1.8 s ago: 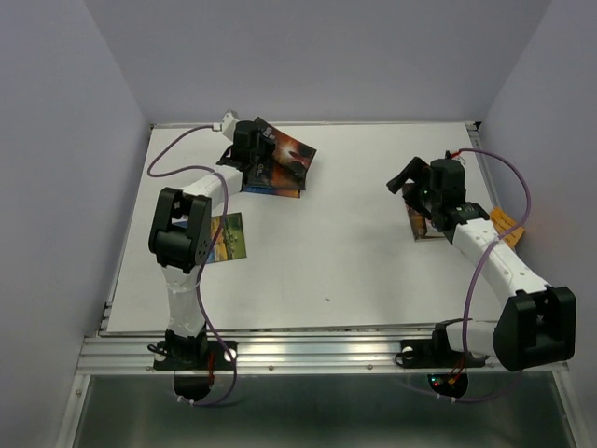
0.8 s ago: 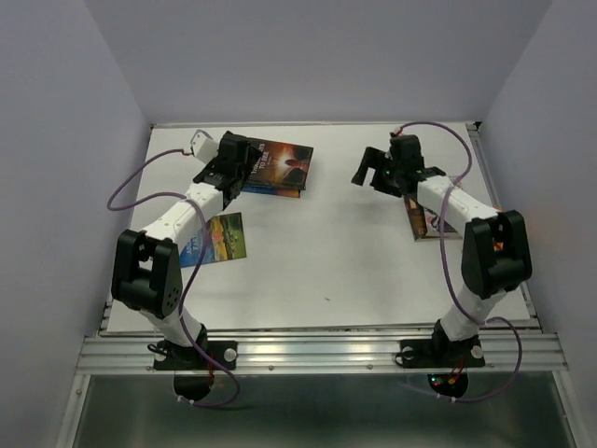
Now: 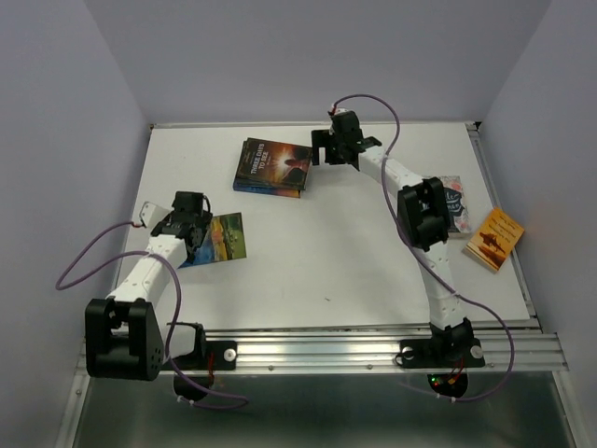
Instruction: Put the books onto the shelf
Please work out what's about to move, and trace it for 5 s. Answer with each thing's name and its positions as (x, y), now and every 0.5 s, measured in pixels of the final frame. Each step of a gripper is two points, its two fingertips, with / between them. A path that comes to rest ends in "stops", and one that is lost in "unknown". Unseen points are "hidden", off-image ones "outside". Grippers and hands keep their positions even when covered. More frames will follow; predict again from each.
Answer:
blue and green Animal Farm book: (208, 240) (208, 240) (210, 238) (229, 235) (268, 241) (309, 259) (309, 259) (309, 259) (314, 256) (316, 253) (319, 247)
robot's left gripper: (189, 250)/(201, 222) (165, 261)/(171, 231) (167, 253)/(182, 228) (192, 233)/(213, 217) (236, 229)/(261, 224) (278, 234)/(304, 234) (266, 253)/(293, 245) (273, 276)/(296, 263) (289, 260)/(310, 245) (289, 258)/(309, 246) (294, 246)/(313, 235)
robot's right gripper: (315, 159)/(341, 158) (313, 159)/(339, 157) (332, 156)/(362, 157) (339, 162)/(370, 162) (347, 171)/(378, 172) (341, 208)/(370, 208) (322, 248)/(348, 239) (328, 249)/(338, 245) (330, 250)/(338, 248) (330, 250)/(336, 249) (336, 250)/(341, 250)

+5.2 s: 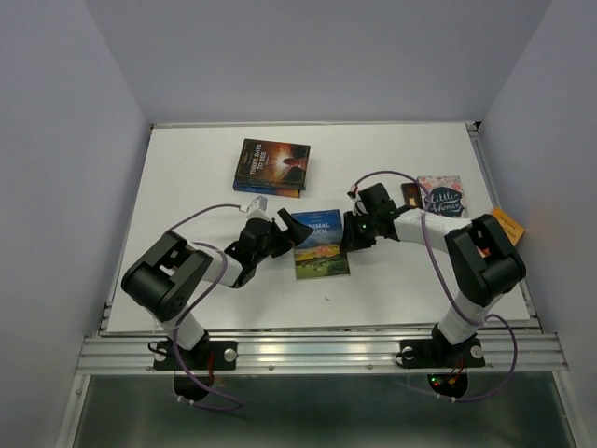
blue and green Animal Farm book: (320, 245) (327, 242) (331, 252) (334, 254) (337, 256) (338, 254) (339, 251) (342, 245) (343, 238) (343, 235) (344, 219)
robot's left gripper: (295, 240)/(314, 229) (337, 223)/(348, 220) (343, 243)/(357, 241) (334, 258)/(350, 255) (320, 255)/(342, 252) (308, 252)/(331, 250) (315, 251)/(336, 249) (312, 252)/(333, 248) (317, 252)/(333, 246) (331, 251)/(332, 251) (331, 234)/(332, 234)
robot's right gripper: (337, 251)/(342, 250) (334, 266)/(337, 267) (338, 258)/(342, 258) (339, 239)/(347, 242) (348, 231)/(364, 238) (351, 246)/(365, 252) (342, 236)/(350, 240) (345, 242)/(345, 242) (343, 226)/(343, 226) (346, 224)/(347, 225) (349, 216)/(370, 228)

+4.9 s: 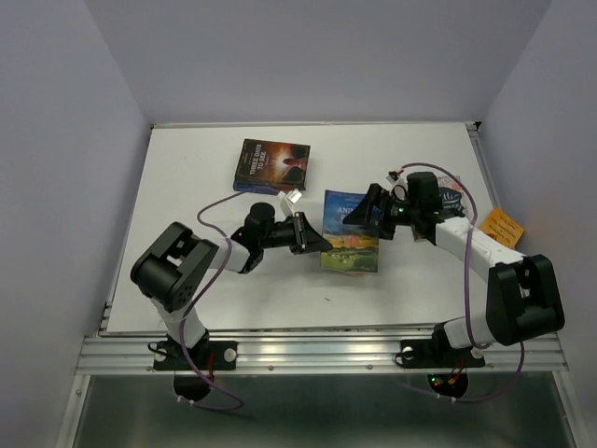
blue and green Animal Farm book: (351, 232) (318, 164) (283, 142) (278, 151) (278, 162) stops
floral Little Women book: (443, 206) (443, 206) (443, 206) (443, 206) (443, 206) (443, 206) (443, 206) (443, 206) (443, 206) (443, 206) (417, 211)
brown Edward Tulane book: (430, 211) (430, 211) (430, 211) (430, 211) (430, 211) (430, 211) (430, 211) (430, 211) (430, 211) (430, 211) (404, 215)
robot's left gripper: (331, 245)/(332, 245) (307, 181)/(308, 181) (277, 148)/(278, 147) (279, 168)/(280, 166) (276, 190)/(283, 166) (283, 195)/(298, 171) (295, 186)/(313, 166) (301, 185)/(320, 166) (303, 179)/(327, 168) (311, 184)/(335, 179) (323, 193)/(347, 189)
robot's right gripper: (344, 220)/(361, 232) (392, 187)/(421, 202) (390, 196)/(417, 210) (390, 198)/(416, 213) (387, 199)/(413, 214) (378, 203)/(404, 216) (378, 206)/(404, 218) (379, 206)/(404, 218) (429, 187)/(453, 205) (453, 183)/(479, 194) (431, 194)/(444, 200)

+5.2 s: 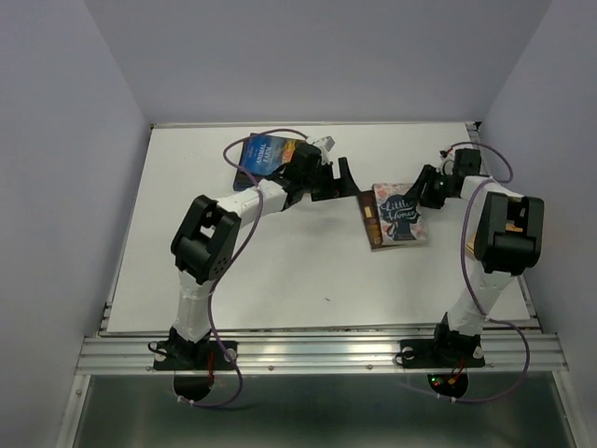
floral Little Women book: (399, 214) (376, 223) (360, 192) (345, 161) (329, 130) (304, 137) (278, 145) (277, 153) stops
brown Edward Tulane book: (386, 217) (362, 226) (360, 226) (358, 225) stops
robot's left gripper: (337, 196)/(359, 192) (346, 213)/(367, 210) (358, 221)/(374, 218) (365, 214)/(370, 212) (321, 134)/(327, 132) (279, 126)/(283, 121) (271, 152)/(277, 140) (272, 168)/(286, 144) (296, 182)/(318, 168) (322, 226)/(339, 223) (328, 233)/(336, 232)
robot's right gripper: (405, 198)/(416, 204) (387, 209)/(396, 216) (384, 210)/(392, 216) (380, 200)/(400, 215) (406, 170)/(430, 186) (396, 187)/(419, 203) (394, 189)/(417, 204) (394, 189)/(416, 205) (384, 199)/(407, 212) (361, 218)/(384, 228) (358, 218)/(372, 226)

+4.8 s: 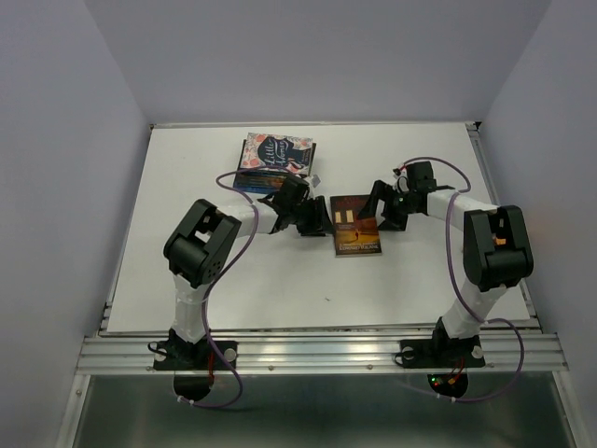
brown Edward Tulane book: (355, 225) (353, 222) (352, 220) (353, 218) (352, 212) (349, 201) (346, 190) (334, 178) (307, 164) (280, 150) (269, 153)
robot's left gripper: (325, 234)/(336, 232) (330, 233)/(333, 232) (331, 232)/(333, 232) (331, 234)/(347, 229) (332, 236)/(345, 229) (338, 239)/(341, 232) (339, 235)/(340, 233) (332, 197)/(333, 197) (312, 160)/(314, 158) (292, 155)/(293, 152) (298, 173)/(303, 156)
robot's right gripper: (357, 218)/(377, 228) (362, 217)/(370, 222) (358, 217)/(361, 220) (362, 215)/(362, 215) (357, 206)/(357, 206) (352, 196)/(352, 196) (352, 195)/(353, 196) (367, 172)/(385, 185) (397, 165)/(423, 181) (396, 172)/(421, 187) (396, 173)/(422, 188)

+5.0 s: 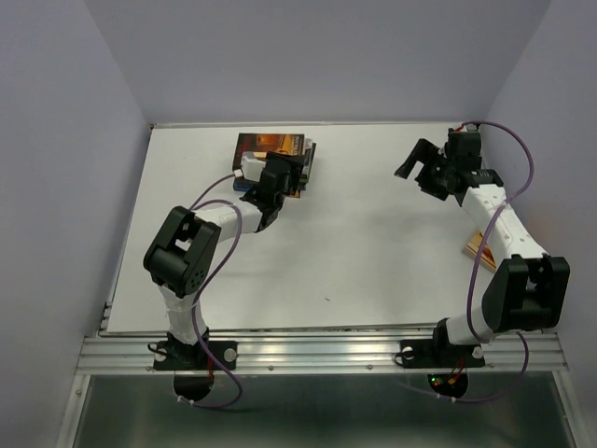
robot's left gripper: (298, 173)/(303, 156) (311, 177)/(321, 156) (289, 164)/(310, 149) (211, 149)/(231, 139) (231, 150)/(242, 147) (242, 148)/(242, 148) (244, 146)/(244, 146) (234, 143)/(239, 141) (219, 150)/(227, 147) (213, 165)/(221, 161) (214, 164)/(221, 160)
robot's right gripper: (396, 173)/(422, 188) (395, 178)/(420, 193) (404, 180)/(429, 194) (346, 176)/(371, 182) (304, 163)/(326, 168) (295, 163)/(308, 165) (296, 160)/(307, 162) (293, 160)/(315, 161) (297, 181)/(320, 170) (296, 178)/(320, 165) (295, 174)/(320, 161)

